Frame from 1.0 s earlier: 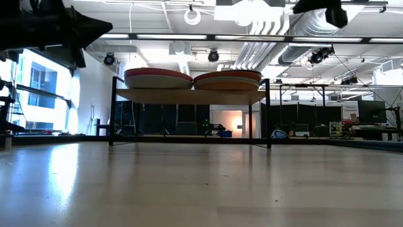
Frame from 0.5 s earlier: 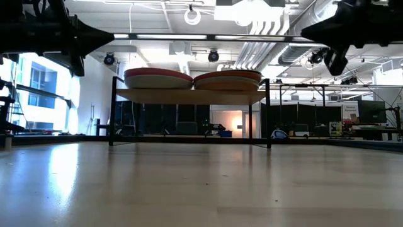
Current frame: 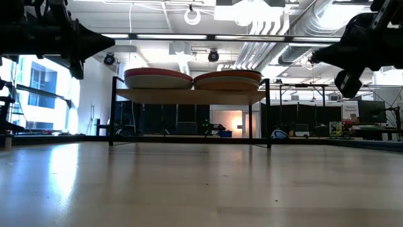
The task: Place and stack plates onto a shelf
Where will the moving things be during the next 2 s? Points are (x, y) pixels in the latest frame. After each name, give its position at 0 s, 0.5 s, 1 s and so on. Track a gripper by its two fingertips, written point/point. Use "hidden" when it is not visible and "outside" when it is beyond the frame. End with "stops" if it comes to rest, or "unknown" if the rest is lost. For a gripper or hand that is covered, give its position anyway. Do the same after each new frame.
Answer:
robot's left gripper: (117, 42)/(117, 42) (109, 53)/(109, 53) stops
robot's right gripper: (314, 55)/(314, 55) (321, 42)/(321, 42) (319, 45)/(319, 46) stops

